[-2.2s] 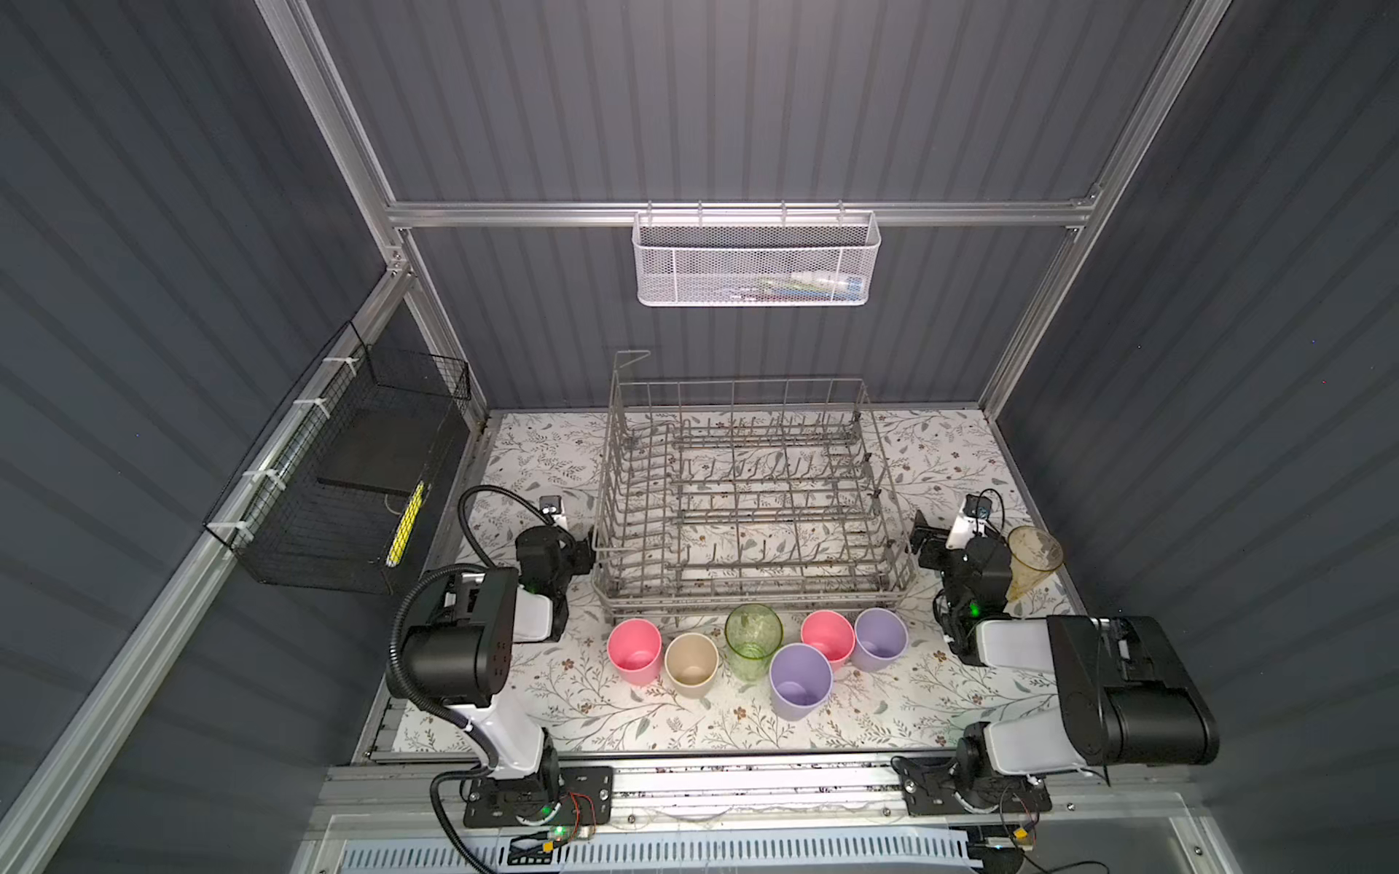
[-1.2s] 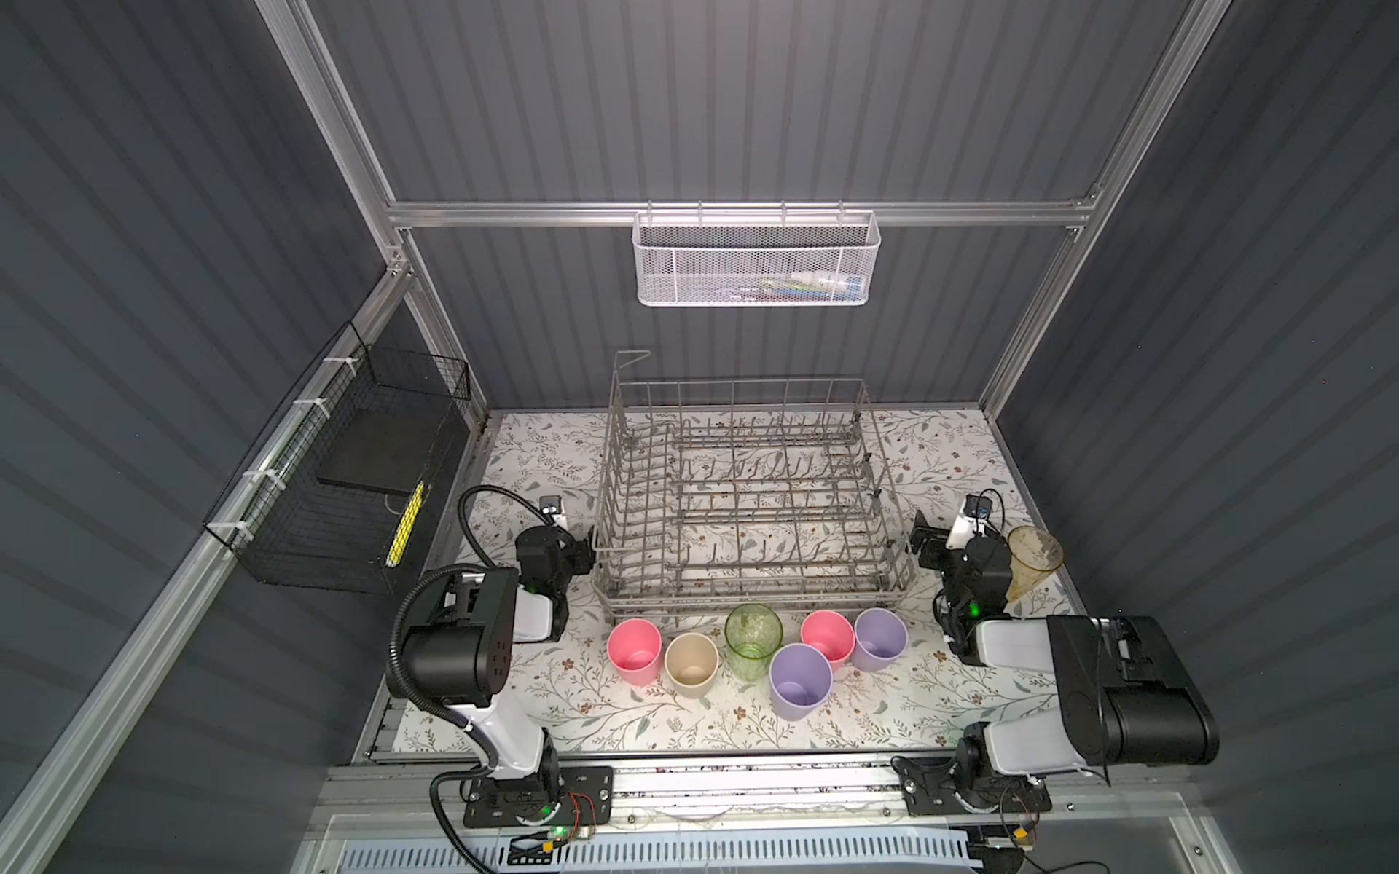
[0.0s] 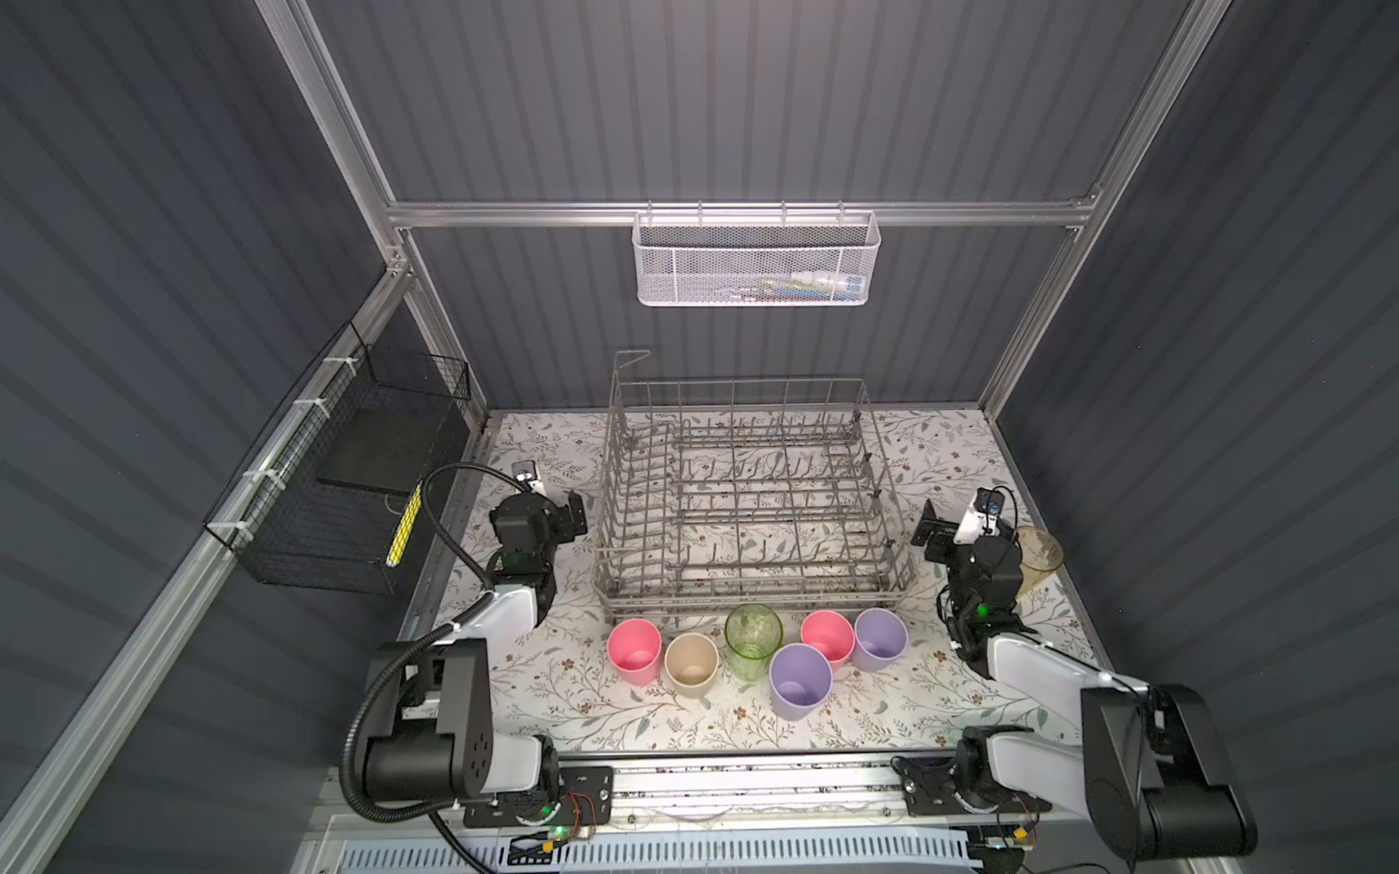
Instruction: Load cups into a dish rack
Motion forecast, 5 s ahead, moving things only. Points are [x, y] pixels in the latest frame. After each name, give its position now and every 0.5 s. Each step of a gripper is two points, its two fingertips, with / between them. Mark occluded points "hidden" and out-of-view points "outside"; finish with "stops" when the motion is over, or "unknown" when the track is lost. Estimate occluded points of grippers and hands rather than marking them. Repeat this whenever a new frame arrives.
robot's left gripper: [518, 503]/[572, 495] [518, 482]/[572, 471] [526, 459]/[579, 447] [537, 425]/[589, 417] [550, 425]/[599, 419] stops
robot's right gripper: [928, 503]/[985, 513] [949, 476]/[1010, 491] [975, 489]/[1038, 512] [1007, 523]/[1066, 558] [996, 534]/[1052, 568] [990, 536]/[1043, 568] [988, 526]/[1038, 555] [988, 531]/[1030, 554] [993, 535]/[1023, 551] [1000, 541]/[1010, 547] [1003, 541]/[1005, 542]

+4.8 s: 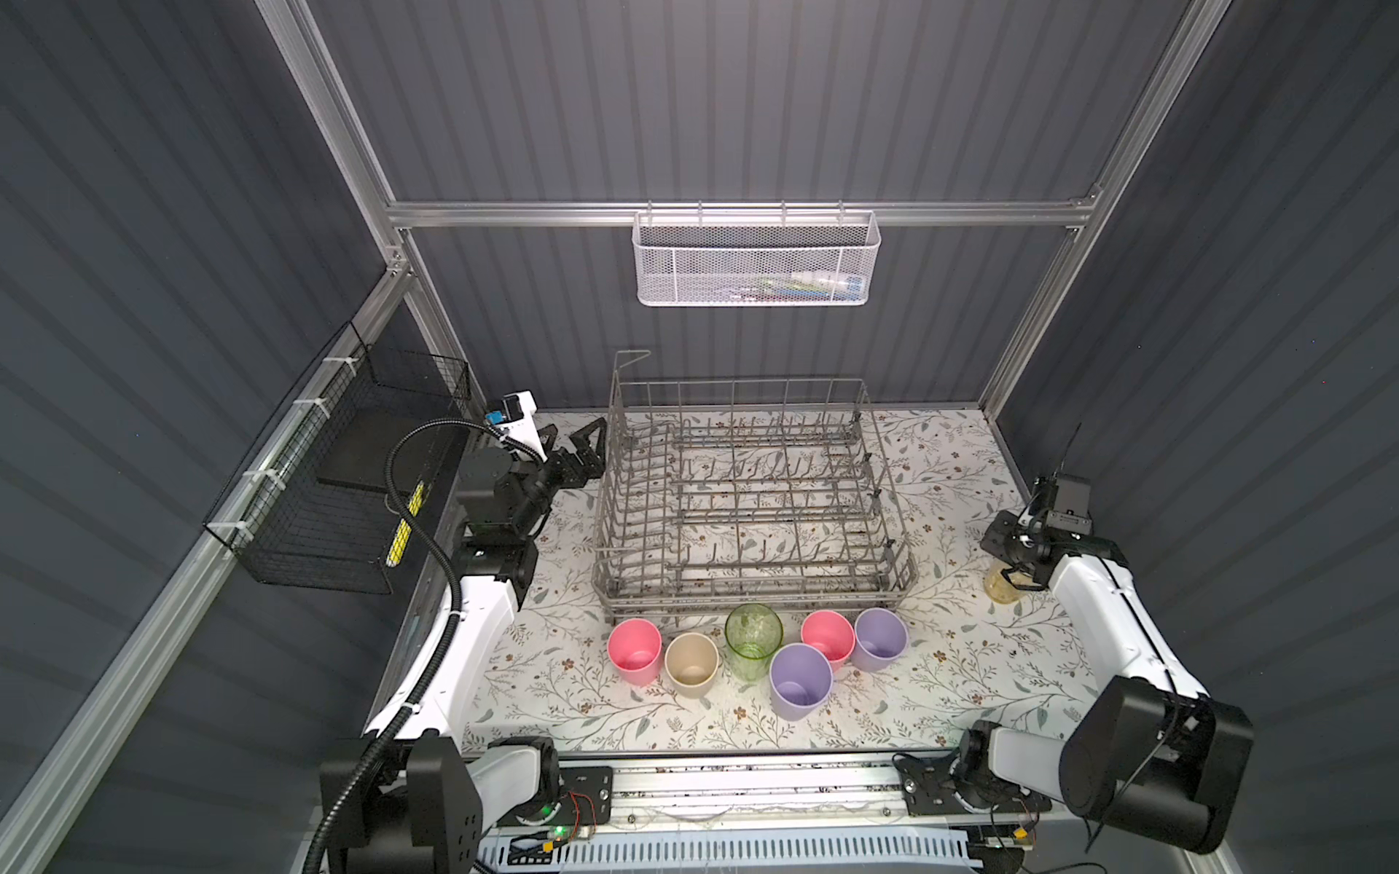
translucent yellow cup: [1023, 564] [1022, 557] [987, 523] [916, 467] [844, 412] [787, 394] [760, 398] [745, 399] stops
robot's left gripper: [557, 427]/[603, 422] [557, 427]/[603, 422] [569, 426]/[611, 422] [605, 395]/[640, 397] [675, 377]/[685, 379] [695, 381]/[699, 383] [705, 391]/[709, 396] stops
robot's right gripper: [1003, 541]/[1005, 542] [1003, 542]/[1005, 543] [1003, 498]/[1005, 499] [944, 427]/[946, 427] [860, 393]/[861, 393] [817, 387]/[817, 387] [795, 385]/[795, 385] [779, 388]/[779, 389] [779, 384]/[779, 384] stops

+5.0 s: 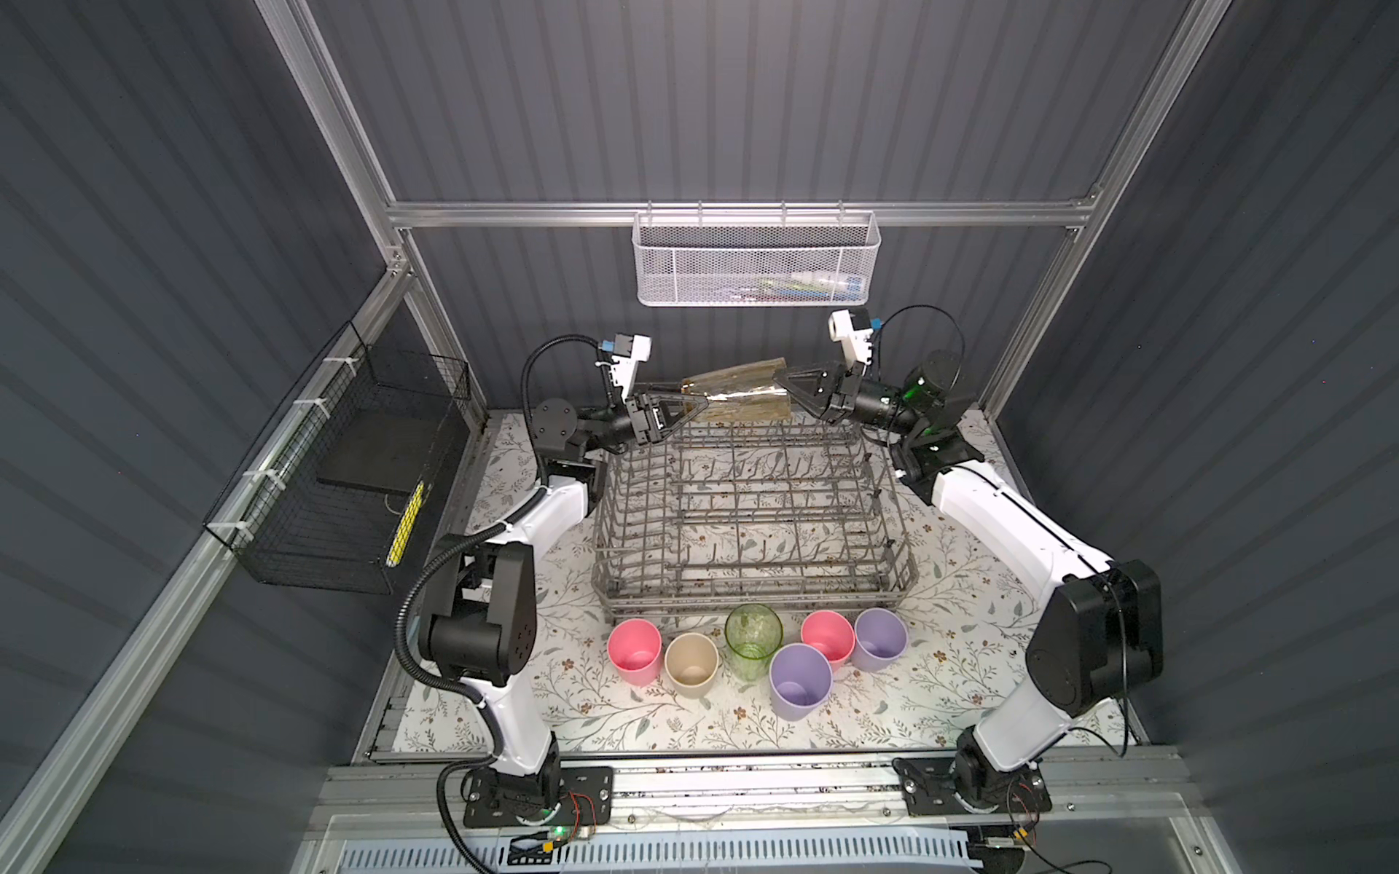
translucent yellow cup: [737, 391] [745, 404] [746, 442] [756, 531] [756, 531] [756, 531] [756, 531] [756, 533] [749, 528] [741, 492] [734, 434]
robot's left gripper: [708, 396]/[707, 402] [715, 401]/[715, 407] [705, 400]/[711, 407] [700, 408]/[706, 412] [719, 423]/[736, 429] [734, 493]/[755, 495] [734, 502]/[753, 505] [741, 521]/[756, 523] [757, 522]/[759, 522] [746, 509]/[748, 510] [735, 432]/[736, 432]
robot's right gripper: [771, 379]/[771, 380] [786, 376]/[783, 382] [833, 380]/[830, 387] [826, 409]/[827, 417] [821, 455]/[838, 462] [848, 465]/[872, 477] [854, 468]/[877, 481] [854, 466]/[876, 479] [853, 469]/[875, 482] [856, 463]/[877, 476] [855, 453]/[873, 469]

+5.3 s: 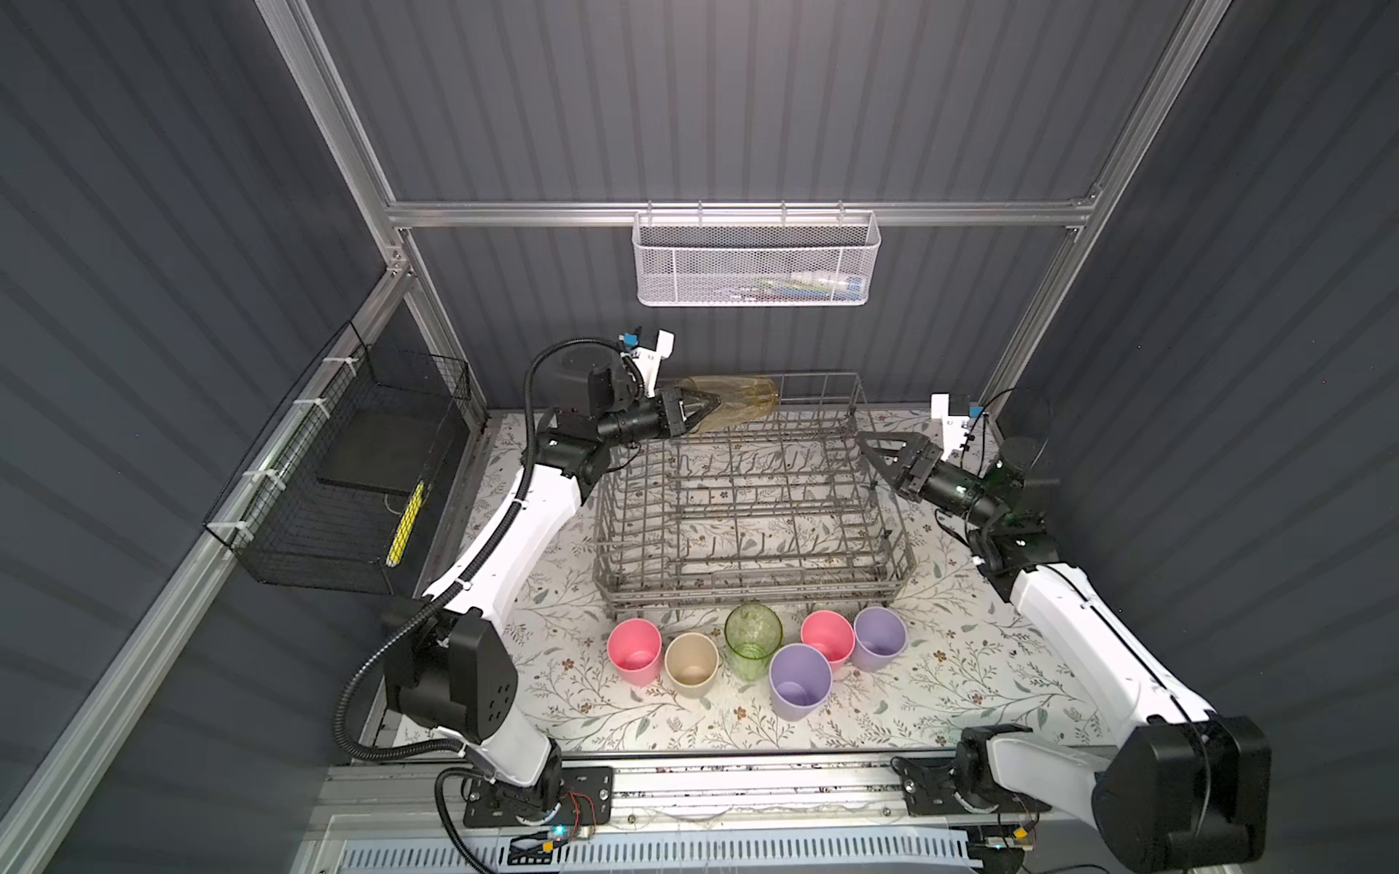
translucent yellow cup: [730, 400] [763, 398] [787, 422] [799, 428] [803, 430] [802, 433] [801, 437] [818, 435] [849, 430] [858, 455] [854, 475]
robot's left gripper: [718, 400]/[719, 400] [740, 395]/[741, 395] [762, 417]/[762, 417] [775, 424]/[775, 424] [775, 427]/[776, 427] [776, 431]/[776, 431] [775, 433]/[775, 433] [770, 440]/[773, 439] [737, 428]/[746, 430] [731, 437]/[743, 441] [731, 440]/[742, 443]
robot's right gripper: [857, 438]/[865, 453] [841, 433]/[841, 450] [822, 424]/[819, 441] [820, 419]/[817, 435] [819, 418]/[816, 433] [815, 416]/[811, 432] [814, 417]/[810, 430] [832, 412]/[831, 425] [868, 399]/[890, 409] [852, 433]/[888, 433] [841, 445]/[876, 442]

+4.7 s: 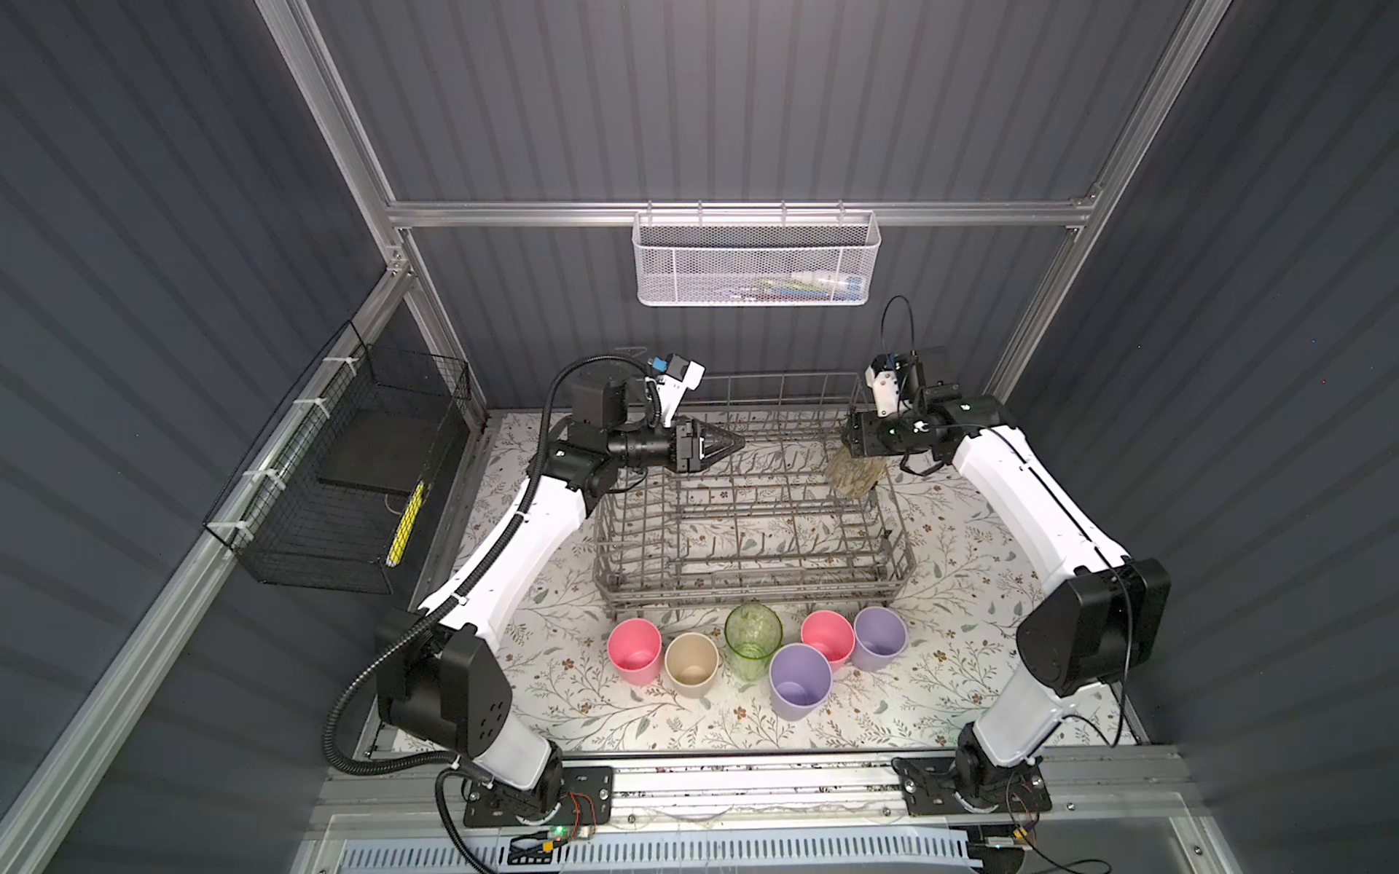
translucent yellow cup: [857, 468] [853, 479] [844, 485] [842, 493] stops
robot's left gripper: [731, 439]/[742, 442] [732, 441]/[743, 444] [732, 442]/[743, 445] [729, 445]/[743, 448] [715, 448]/[739, 451] [675, 420]/[720, 425] [679, 399]/[724, 417] [675, 416]/[721, 430] stops
robot's right gripper: [845, 438]/[880, 435] [837, 450]/[871, 446] [826, 460]/[860, 456] [824, 471]/[857, 467] [816, 473]/[864, 467] [840, 431]/[895, 428] [852, 466]/[904, 459] [833, 587]/[879, 567] [791, 656]/[816, 631] [772, 666]/[793, 636] [779, 705]/[797, 674]

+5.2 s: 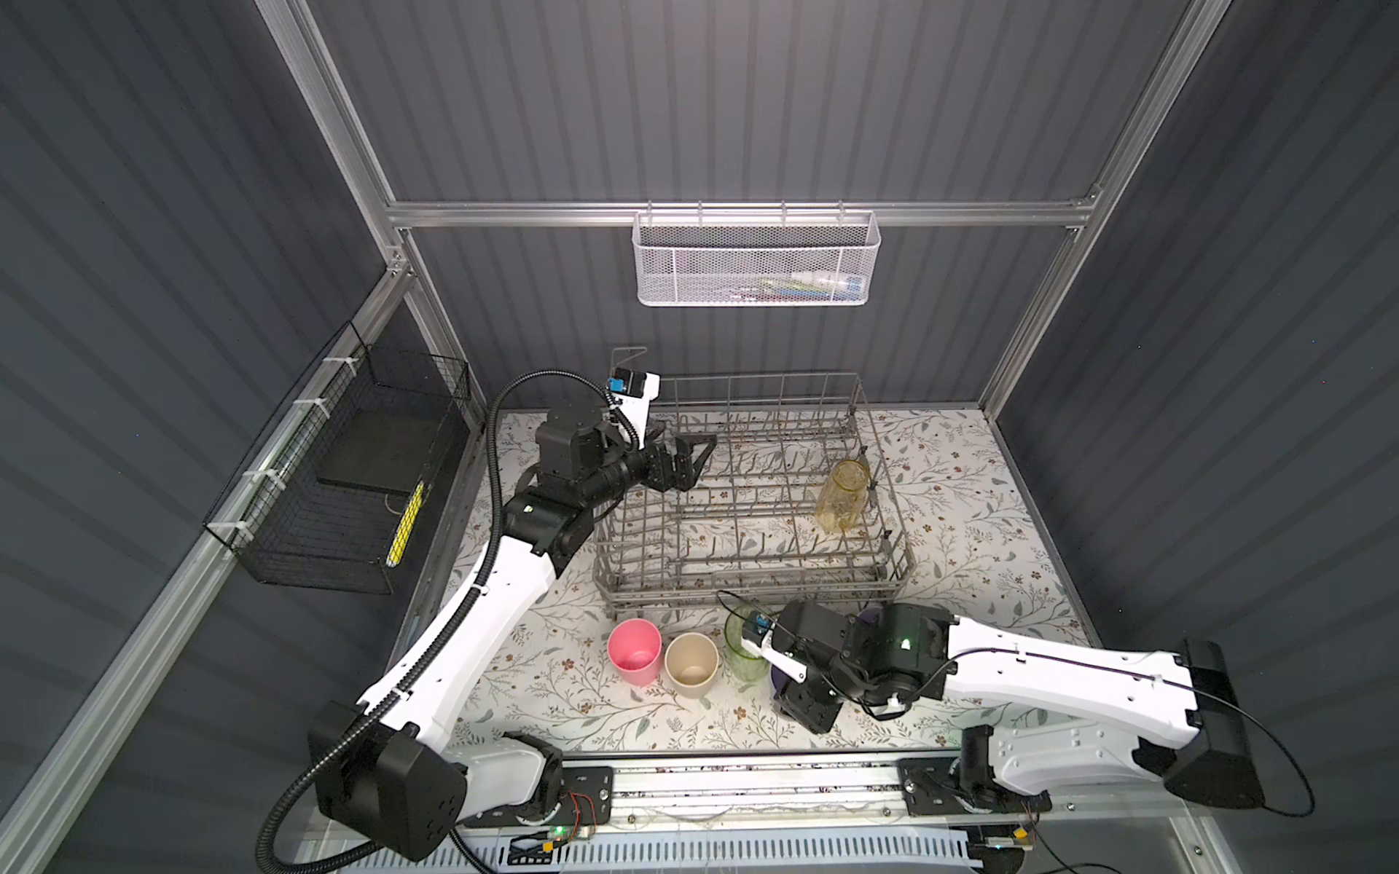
large purple cup: [798, 682] hidden hidden [800, 656] [795, 559] [787, 475] [777, 446] [771, 448] [768, 453] stops
robot's left gripper: [667, 425]/[714, 440] [666, 427]/[713, 442] [666, 427]/[713, 442] [666, 427]/[713, 442] [672, 421]/[716, 436] [699, 424]/[733, 448] [726, 442]/[746, 468] [730, 439]/[749, 463] [736, 447]/[750, 467] stops
robot's right gripper: [779, 710]/[795, 681] [782, 707]/[790, 694] [795, 708]/[796, 706] [819, 696]/[820, 693] [850, 575]/[851, 573] [819, 472]/[819, 472] [808, 442]/[808, 443] [808, 451]/[807, 451] [796, 457]/[796, 457] [794, 456]/[794, 456] [808, 446]/[800, 447]

